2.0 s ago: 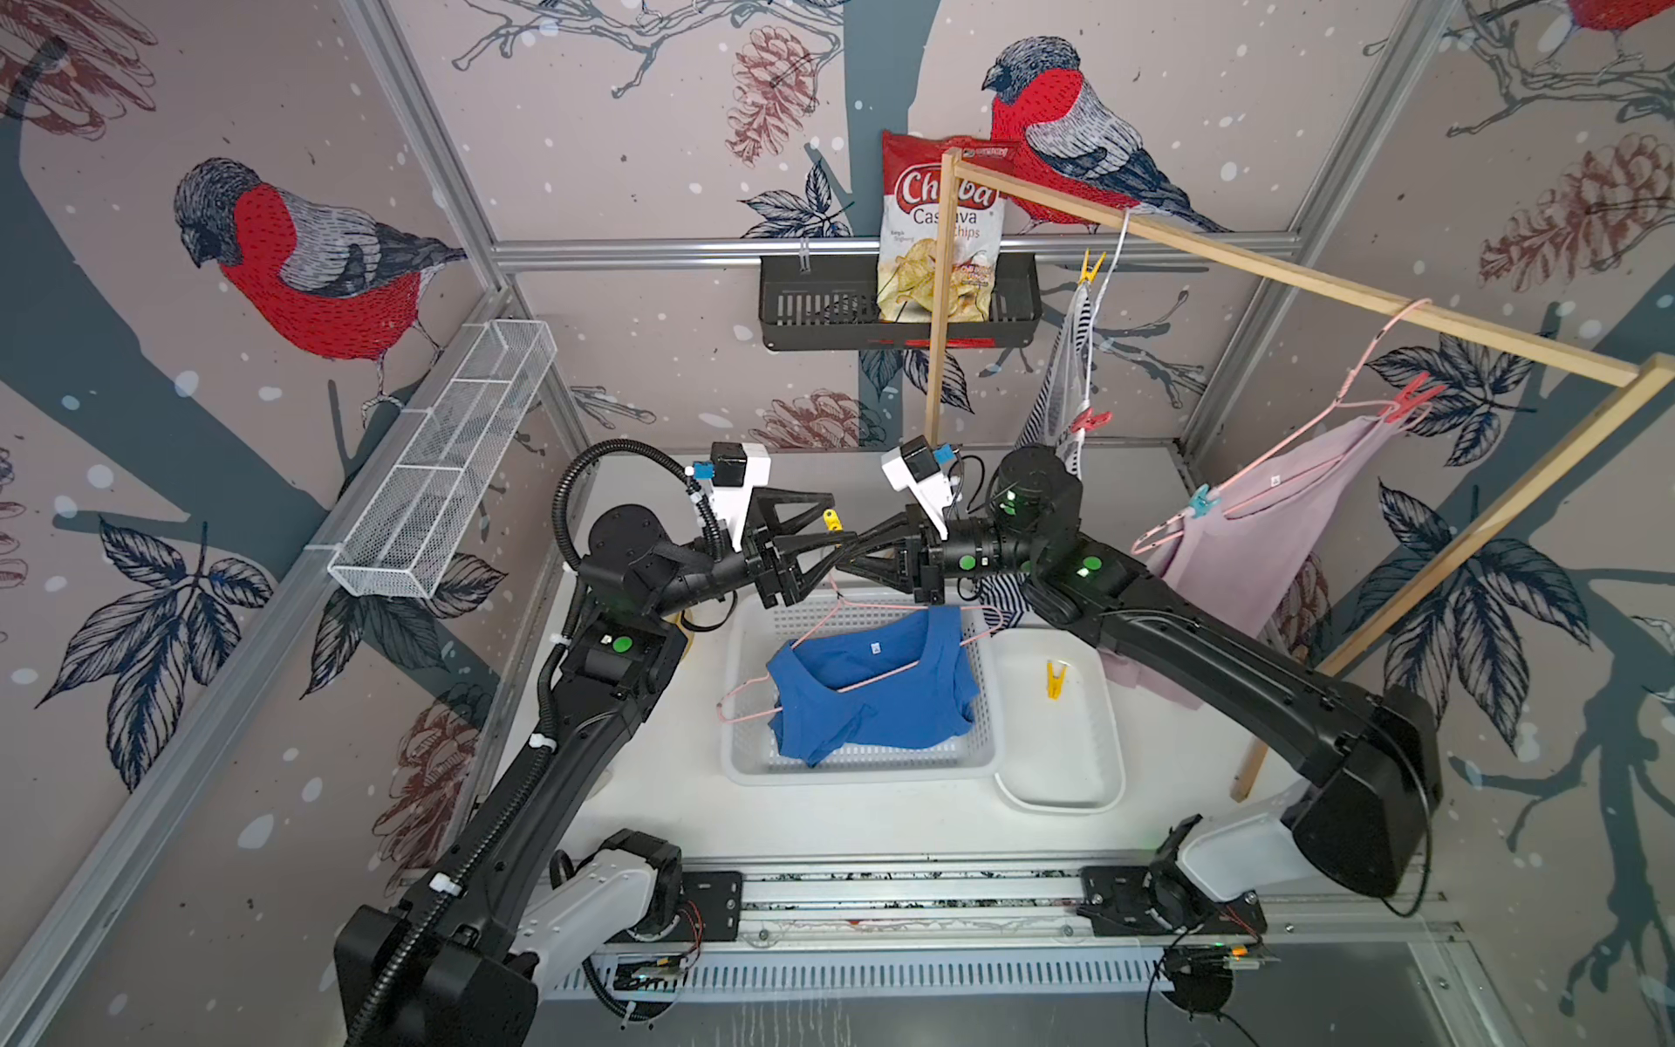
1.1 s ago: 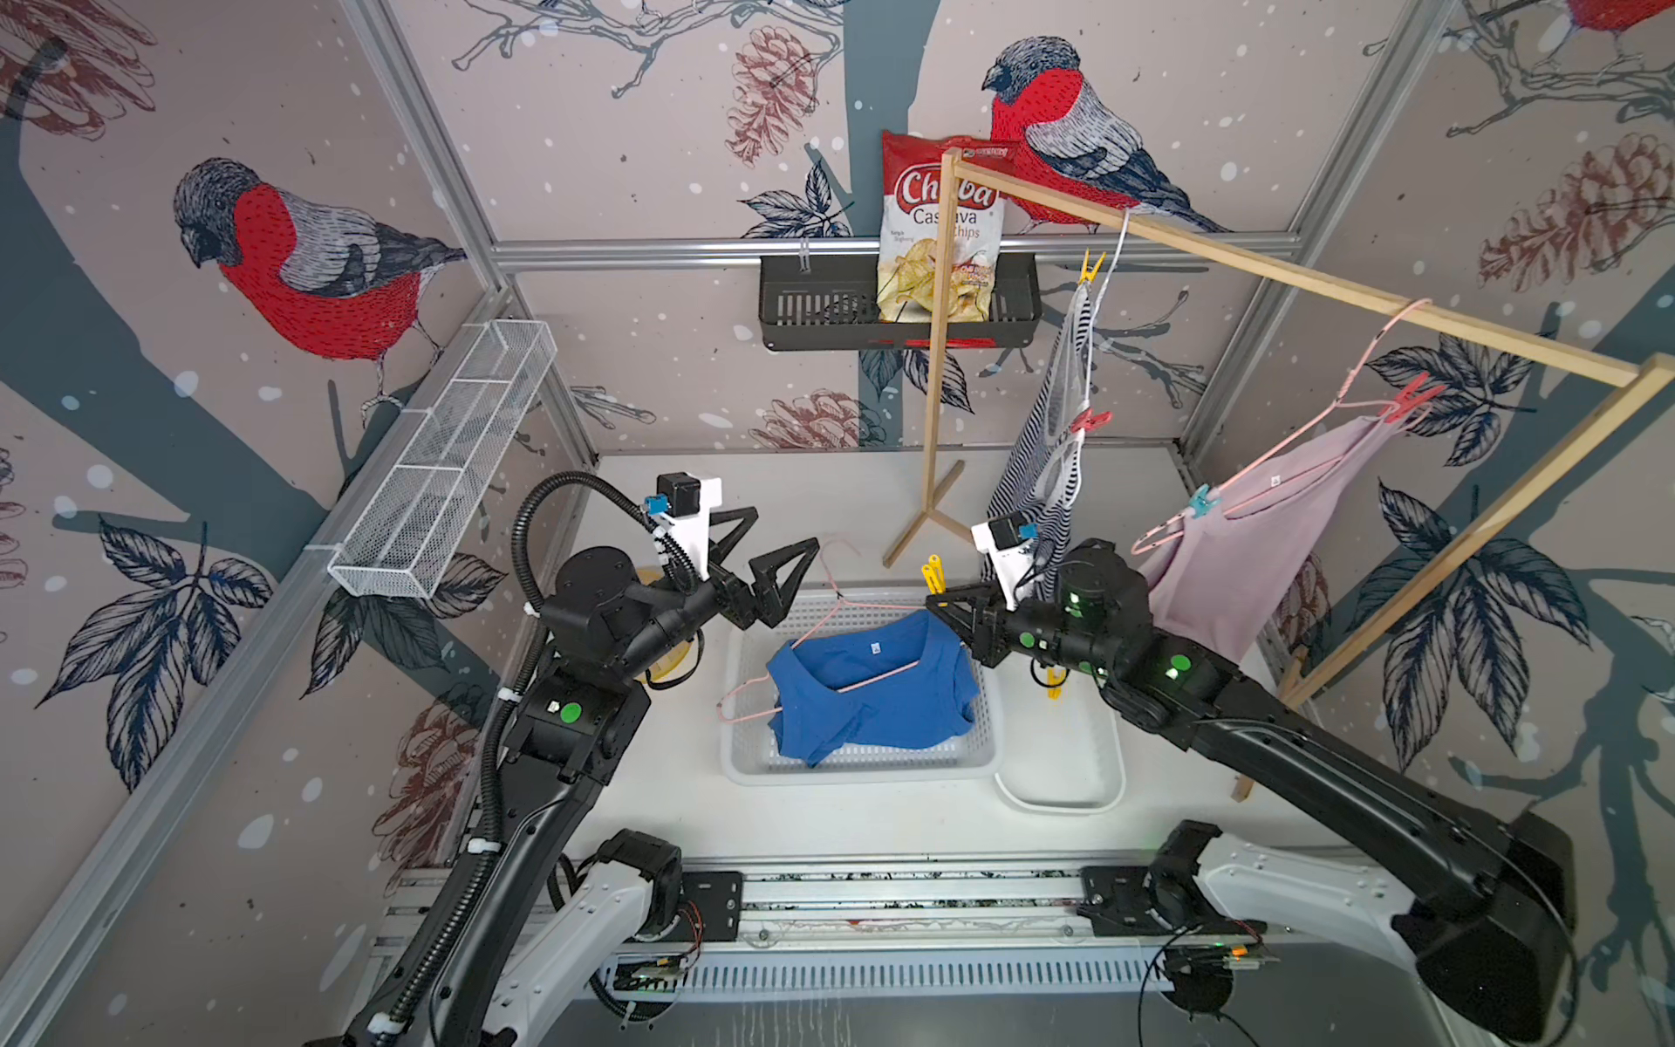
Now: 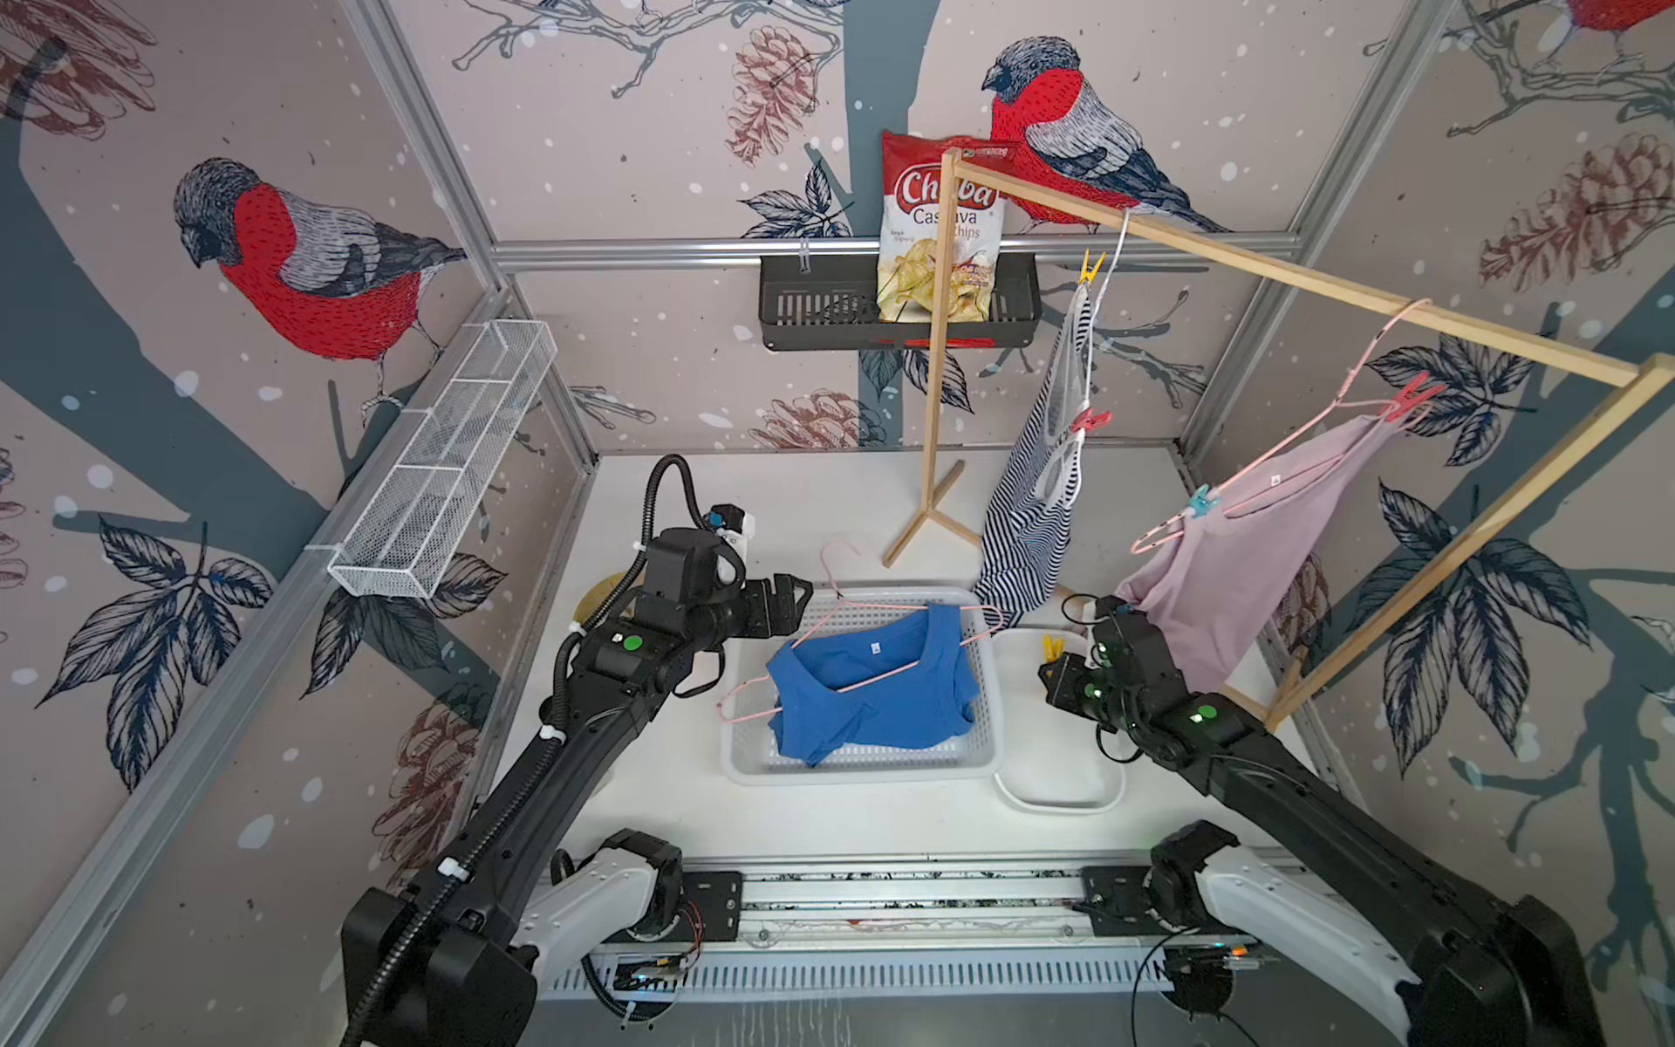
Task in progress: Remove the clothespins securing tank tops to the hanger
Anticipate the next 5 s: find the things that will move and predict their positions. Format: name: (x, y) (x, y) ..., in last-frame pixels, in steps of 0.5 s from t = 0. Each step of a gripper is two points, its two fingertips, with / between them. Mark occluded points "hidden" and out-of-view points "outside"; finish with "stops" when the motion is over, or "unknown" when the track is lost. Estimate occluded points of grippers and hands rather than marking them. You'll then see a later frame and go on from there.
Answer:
yellow clothespin: (1052, 652) (1037, 670) (1022, 681) (1012, 687) stops
blue tank top: (872, 686) (872, 686) (872, 686) (872, 686) (872, 686) (872, 686) (878, 672) (870, 641) (859, 618) stops
pink hanger: (851, 649) (851, 649) (851, 649) (851, 649) (851, 649) (853, 649) (849, 647) (835, 591) (826, 545) (829, 531) (838, 533)
robot's left gripper: (756, 589)/(810, 589) (773, 619)/(828, 621) (780, 625)/(834, 628) (784, 618)/(834, 620) (791, 621)/(828, 625) (803, 617)/(826, 622) (817, 628)/(819, 629) (806, 576)/(809, 577) (795, 528)/(798, 529) (791, 529)/(794, 531) (809, 538)/(812, 539)
robot's right gripper: (1042, 671)/(1050, 674) (1030, 694)/(1043, 698) (1019, 690)/(1044, 697) (1029, 666)/(1049, 672) (1029, 654)/(1051, 660) (1007, 639)/(1028, 639) (996, 632)/(1016, 630) (971, 626)/(991, 619) (925, 559)/(950, 547) (902, 520)/(934, 506) (903, 504)/(929, 496)

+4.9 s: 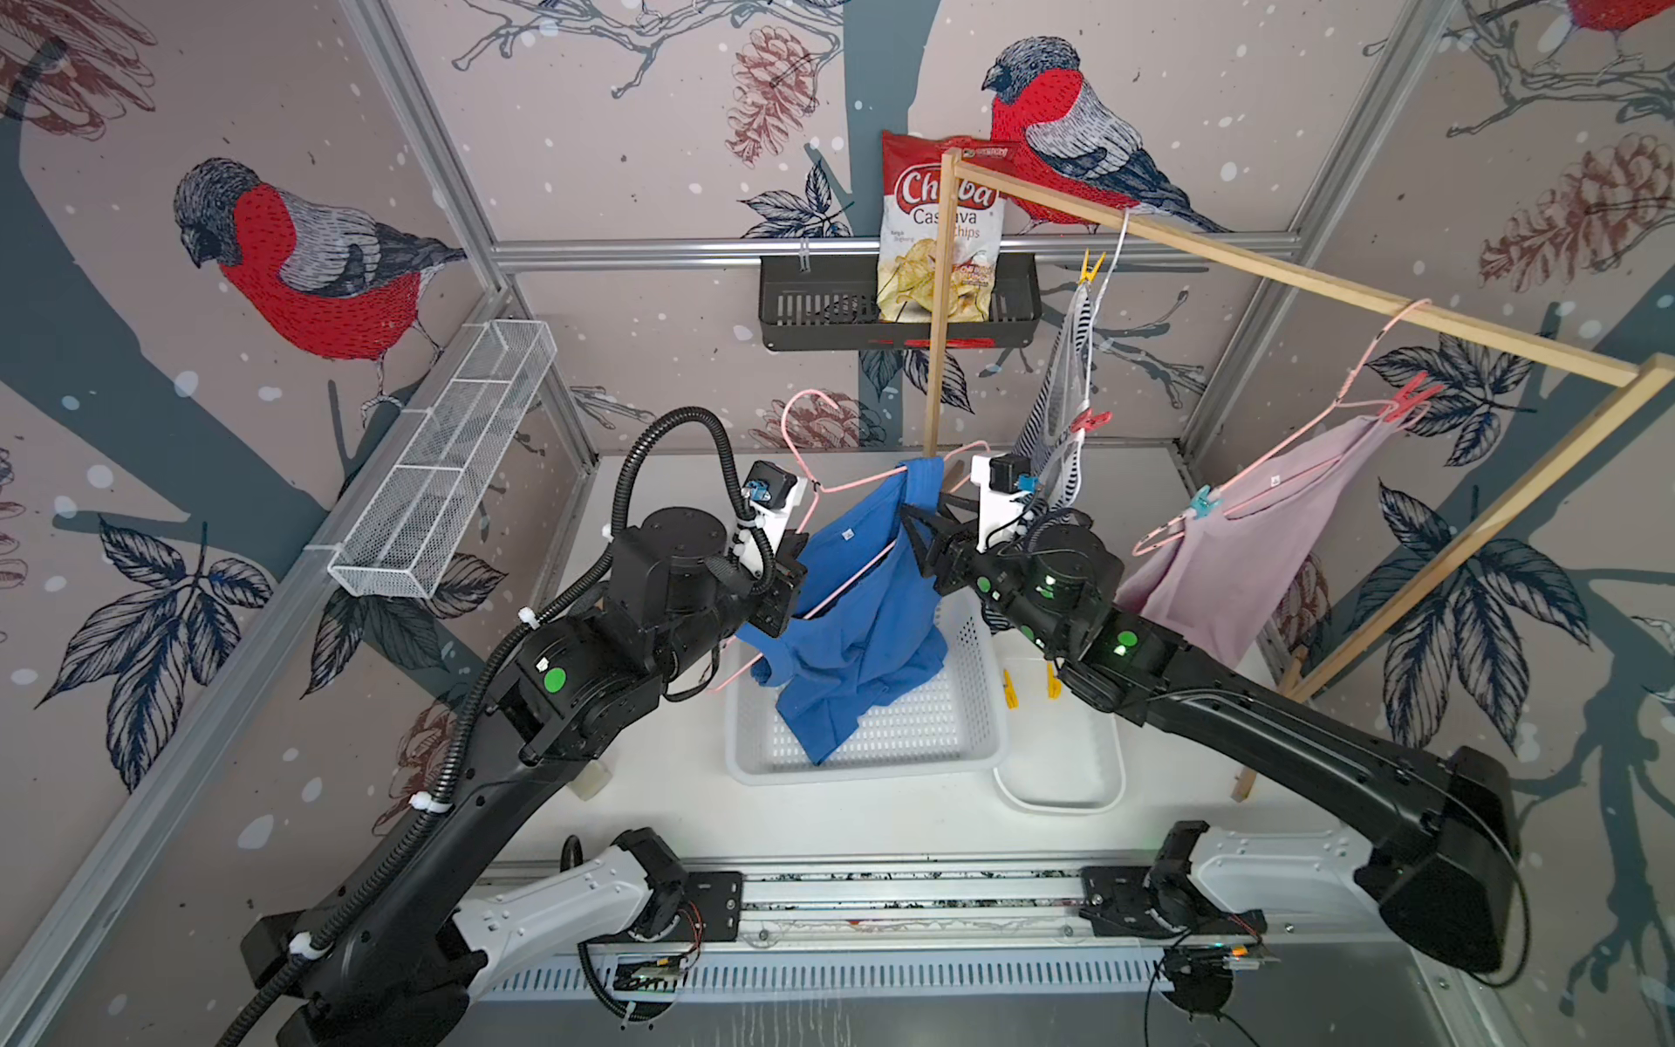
blue tank top: (853, 612) (858, 614) (866, 614) (872, 612) (868, 624) (861, 638) (856, 650) (852, 658) stops
pink hanger: (837, 531) (841, 539) (844, 545) (844, 542) (845, 535) (857, 515) (891, 505) (918, 506) stops
red clothespin: (1091, 421) (1091, 421) (1100, 421) (1118, 421) (1132, 420) (1124, 421) (1122, 421) (1111, 421) (1095, 421) stops
robot's left gripper: (799, 535)/(803, 536) (816, 541)/(818, 543) (791, 553)/(794, 555) (779, 550)/(782, 552) (789, 527)/(791, 529) (789, 518)/(792, 520) (845, 475)/(847, 477) (873, 510)/(875, 513) (883, 500)/(885, 502) stops
robot's right gripper: (901, 509)/(934, 498) (924, 504)/(929, 502) (974, 484)/(976, 484) (995, 497)/(998, 498) (989, 535)/(992, 535) (1010, 544)/(1013, 545) (945, 618)/(951, 617) (935, 656)/(967, 646) (889, 641)/(931, 611) (844, 606)/(893, 576) (840, 595)/(843, 593)

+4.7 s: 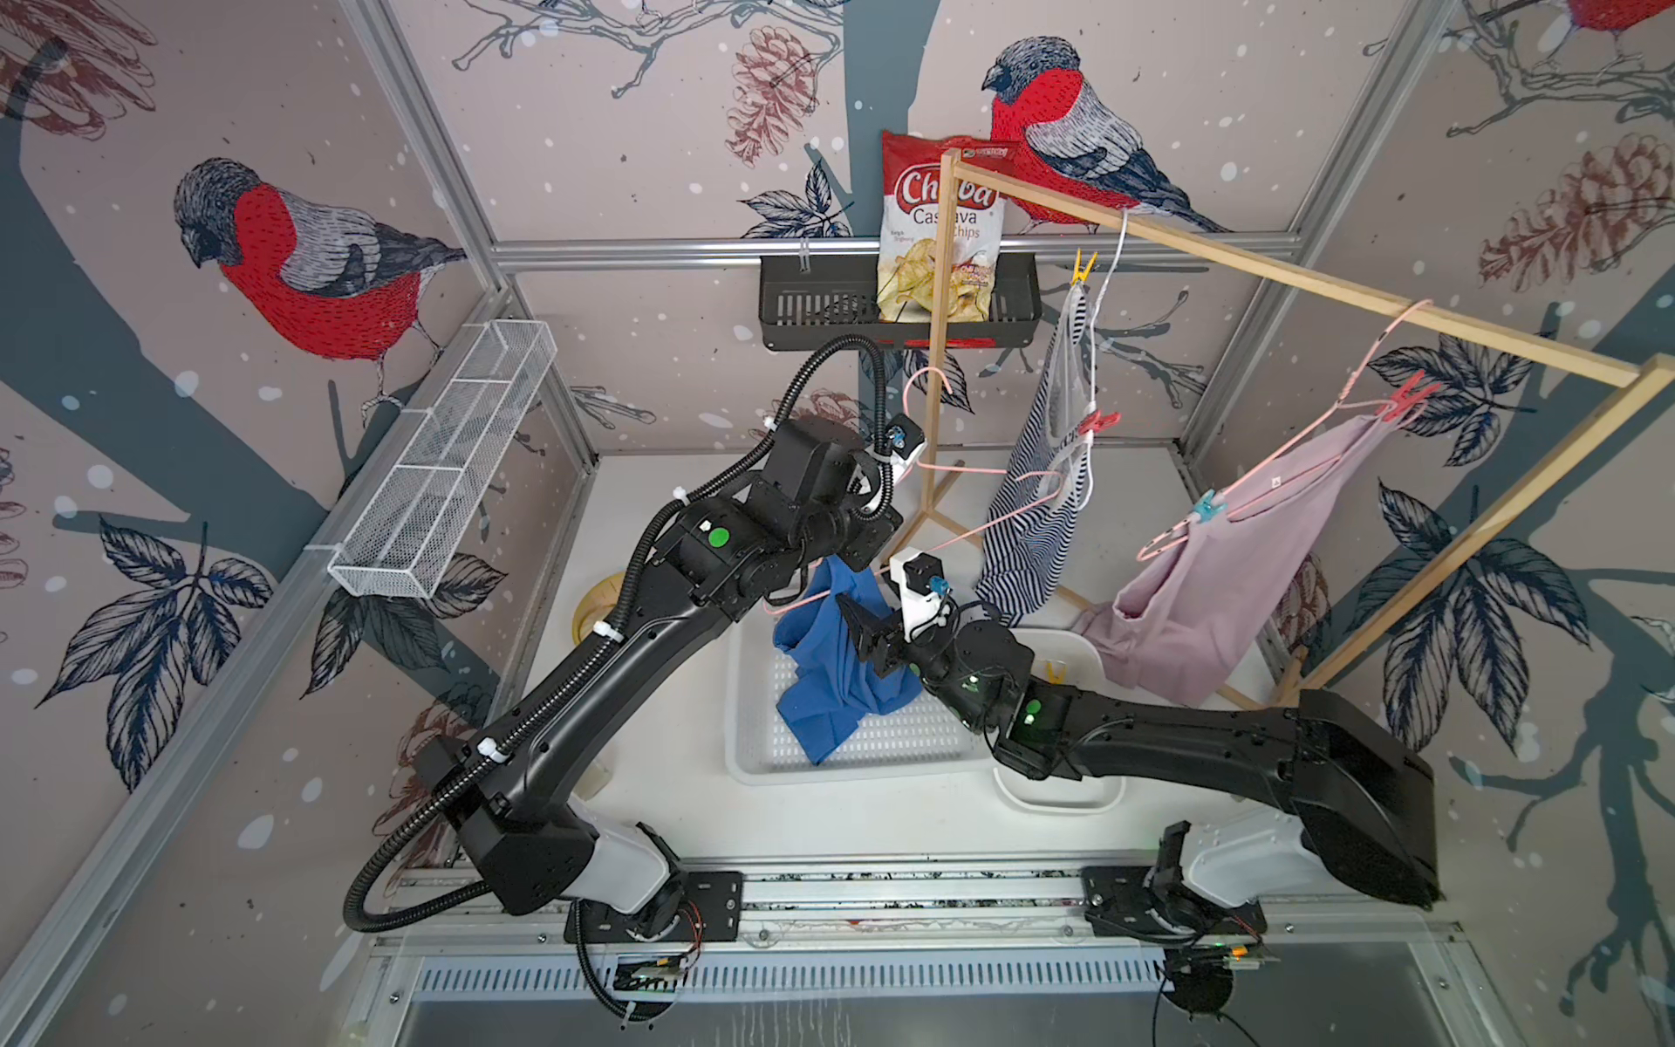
blue tank top: (845, 660) (835, 660) (827, 681) (835, 694) stops
pink hanger: (921, 503) (916, 497) (903, 482) (875, 467) (851, 469) (858, 489) (861, 513) (865, 526) (870, 539) (879, 560) (913, 555)
robot's left gripper: (882, 496)/(884, 498) (872, 491)/(874, 493) (871, 480)/(874, 481) (828, 454)/(831, 456) (812, 468)/(815, 469) (823, 492)/(826, 494) (826, 514)/(829, 516) (831, 528)/(834, 530) (833, 534)/(836, 536) (841, 550)/(844, 553) (837, 576)/(877, 637)
robot's right gripper: (838, 595)/(878, 571) (823, 607)/(826, 605) (745, 659)/(747, 655) (825, 660)/(828, 657) (892, 650)/(897, 646) (916, 627)/(944, 613) (916, 546)/(948, 517) (901, 518)/(929, 484) (872, 517)/(893, 479) (878, 506)/(880, 502) (908, 499)/(910, 496)

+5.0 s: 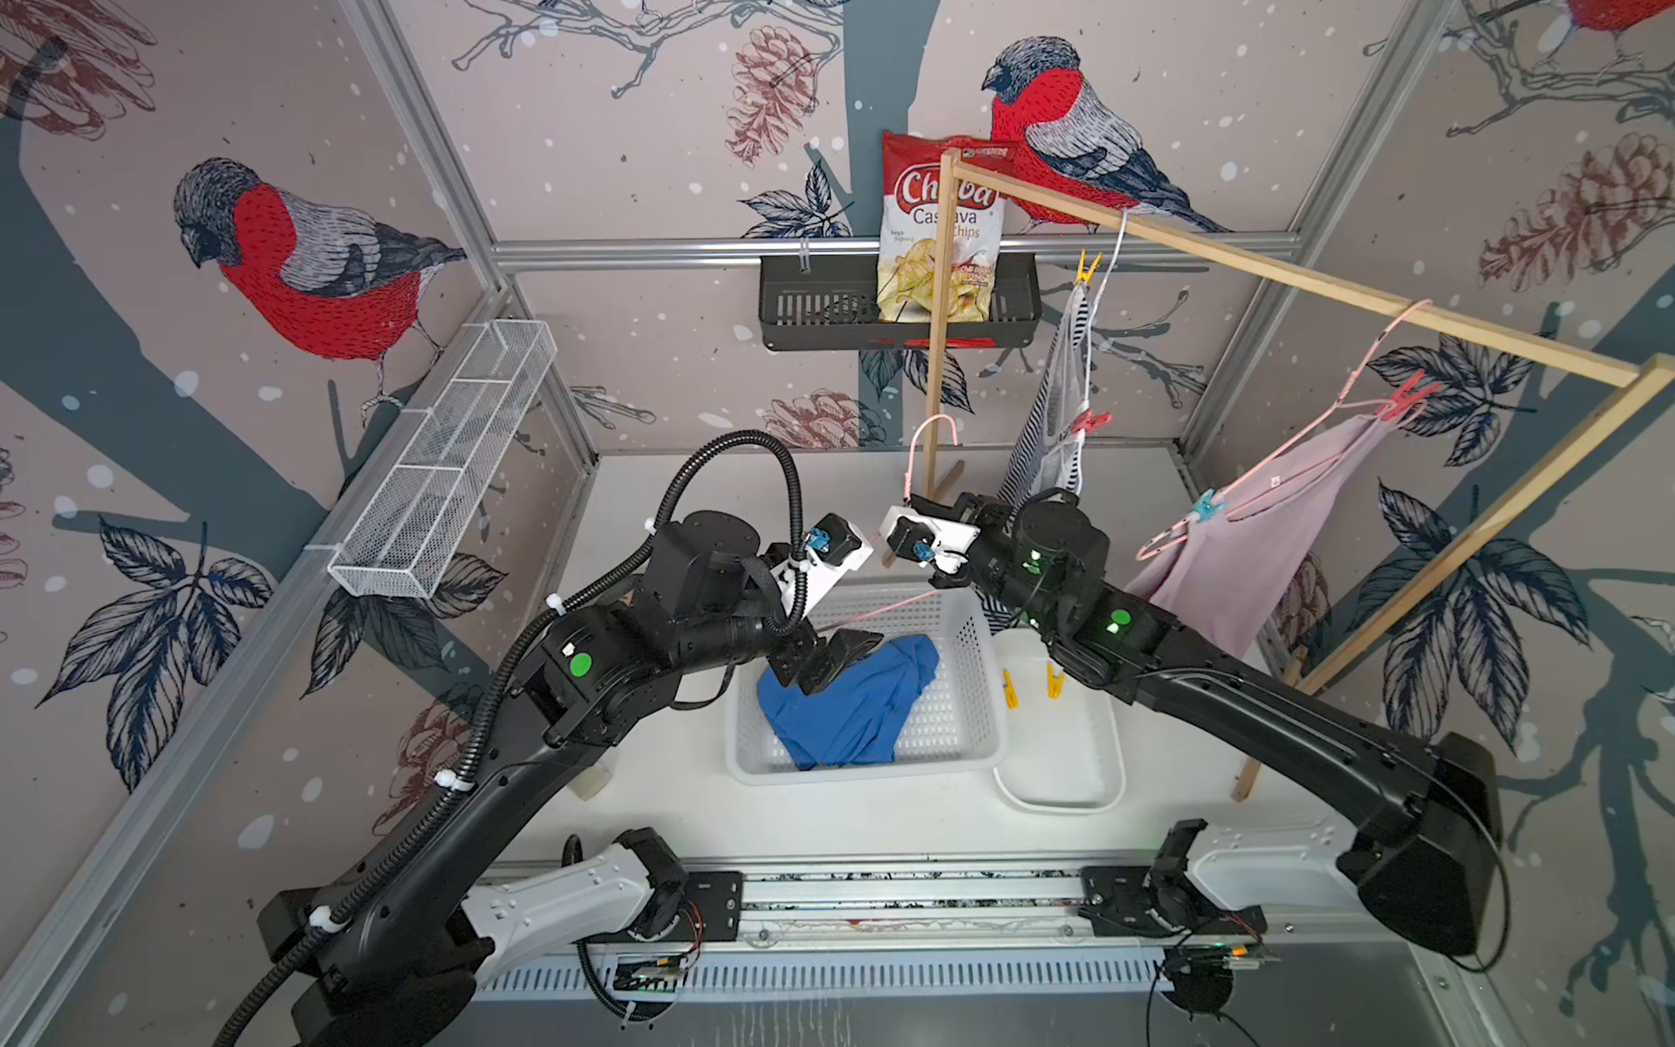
pink hanger: (913, 555) (929, 565) (926, 578) (924, 590) (921, 602) (926, 604) (926, 609) (921, 559) (923, 483) (959, 357) (985, 278)
robot's left gripper: (837, 576)/(877, 637) (801, 606)/(830, 638) (792, 608)/(822, 639) (767, 570)/(833, 632) (777, 562)/(837, 630) (792, 623)/(835, 690) (807, 636)/(828, 666) (799, 635)/(803, 640) (777, 550)/(783, 553) (823, 405)/(829, 407) (877, 348)/(883, 349)
robot's right gripper: (908, 499)/(910, 496) (933, 510)/(935, 507) (934, 514)/(941, 503) (925, 522)/(927, 519) (941, 559)/(942, 557) (955, 565)/(956, 561) (962, 562)/(963, 559) (952, 582)/(1002, 511) (1022, 579)/(1101, 511) (1031, 568)/(1106, 521) (1031, 578)/(1103, 543)

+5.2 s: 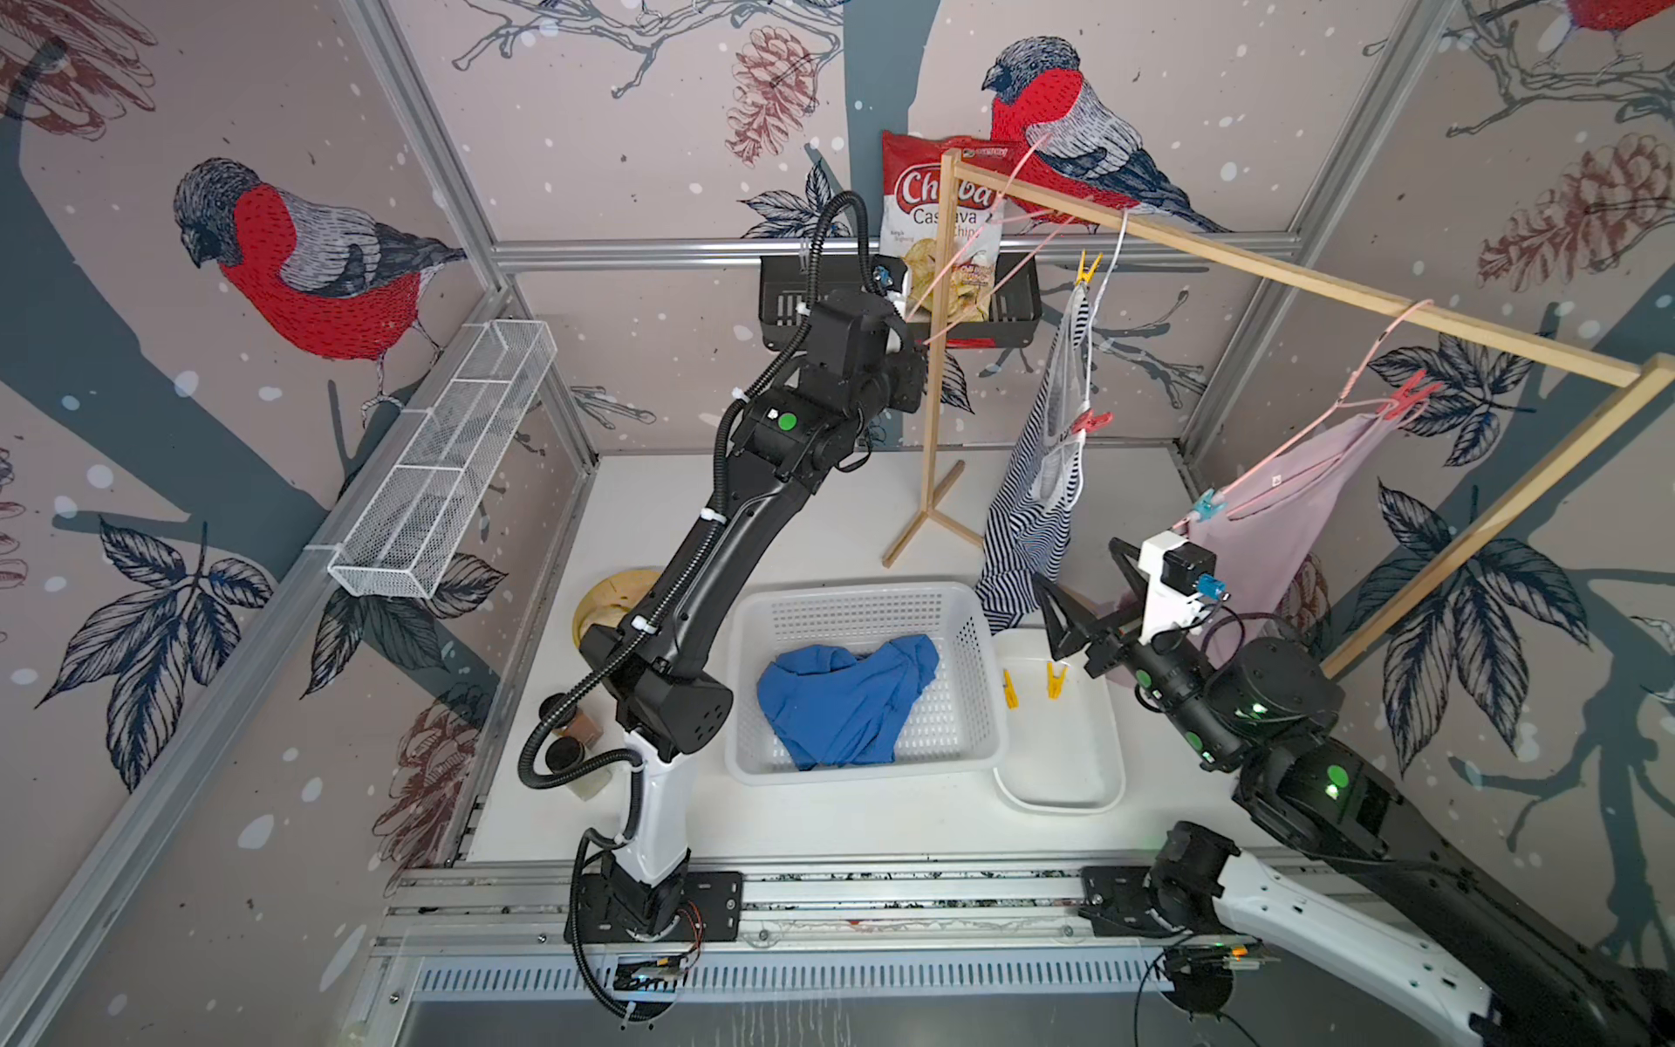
pink hanger: (992, 259) (1005, 304) (989, 307) (974, 311) (958, 314) (929, 332) (931, 330) (933, 328) (947, 324) (959, 322) (961, 322)
white hanger: (1086, 359) (1084, 361) (1073, 364) (1063, 366) (1052, 369) (1052, 369) (1053, 369) (1054, 369) (1056, 369) stops
yellow clothespin: (1086, 270) (1112, 277) (1109, 283) (1105, 288) (1102, 293) (1104, 296) (1108, 296) (1111, 296) (1109, 294) (1107, 294) (1133, 302)
red clothespin: (1091, 421) (1076, 429) (1056, 432) (1035, 435) stops
robot's left gripper: (900, 344)/(905, 345) (906, 378)/(927, 384) (832, 355)/(908, 373) (821, 343)/(886, 351) (842, 318)/(895, 324) (708, 345)/(785, 350) (759, 373)/(819, 402) (868, 409)/(928, 445) (909, 425)/(975, 458) (960, 454)/(1019, 487) (986, 458)/(1030, 480)

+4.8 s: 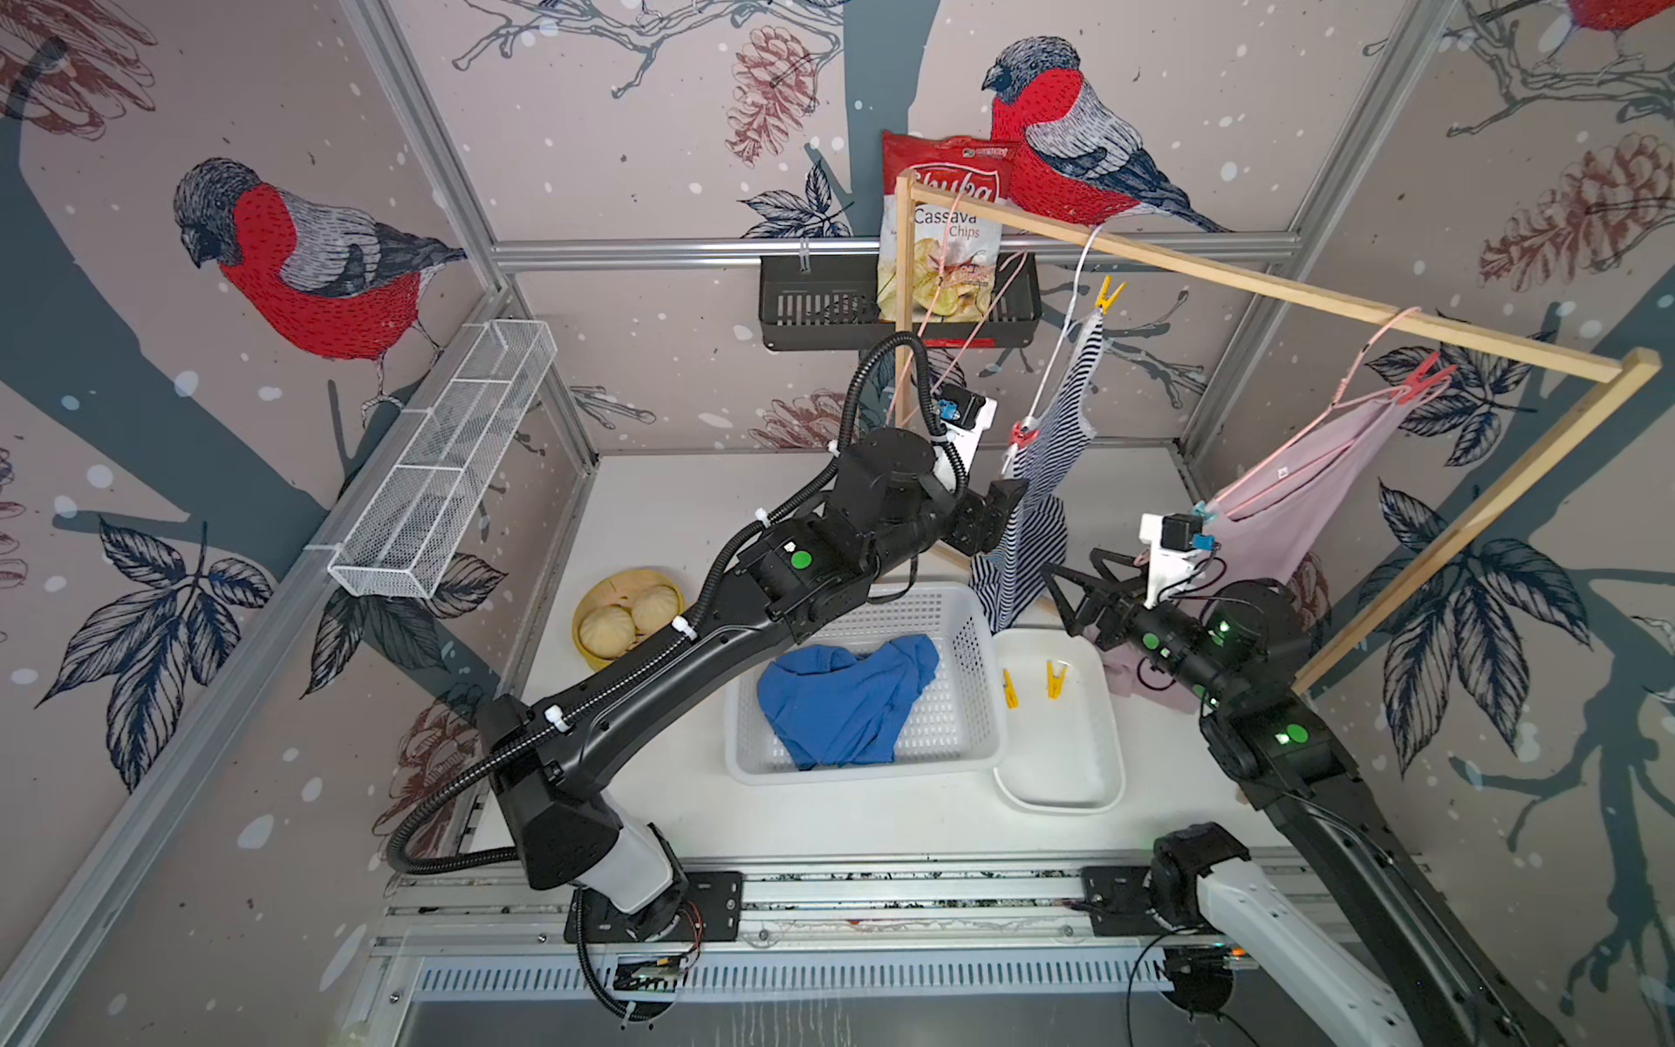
pink hanger: (963, 322) (958, 322) (958, 322) (955, 322) (919, 334) (925, 341) (915, 346) stops
striped tank top: (1034, 484) (1036, 482) (1063, 464) (1019, 468) (952, 466) (945, 500) (957, 516) (914, 492) (816, 421) (779, 436) (876, 563)
white hanger: (1057, 369) (1084, 366) (1096, 315) (1021, 331) (942, 320) (954, 310) (976, 354) (891, 332) (703, 254) (691, 252) (886, 410)
yellow clothespin: (1107, 296) (1172, 311) (1185, 267) (1127, 277) (1096, 263) (1107, 271) (1121, 320) (1063, 259) (919, 83) (944, 94) (1084, 357)
red clothespin: (1023, 437) (1026, 429) (1026, 390) (931, 431) (829, 442) (844, 424) (863, 451) (773, 454) (587, 423) (544, 444) (729, 516)
robot's left gripper: (971, 456)/(1024, 483) (1014, 454)/(1018, 456) (1014, 417)/(1018, 418) (925, 458)/(929, 460) (826, 468)/(829, 471) (854, 447)/(858, 450) (915, 461)/(919, 464) (776, 505)/(780, 508) (622, 447)/(626, 449) (567, 468)/(572, 471) (744, 547)/(747, 552)
robot's right gripper: (1044, 566)/(1090, 554) (1044, 566)/(1090, 553) (1015, 589)/(1059, 561) (996, 595)/(1042, 556) (1007, 584)/(1058, 546) (1014, 575)/(1071, 542) (1013, 580)/(1072, 549) (1016, 572)/(1074, 544) (1012, 571)/(1067, 540) (985, 579)/(1031, 538) (978, 555)/(1021, 515)

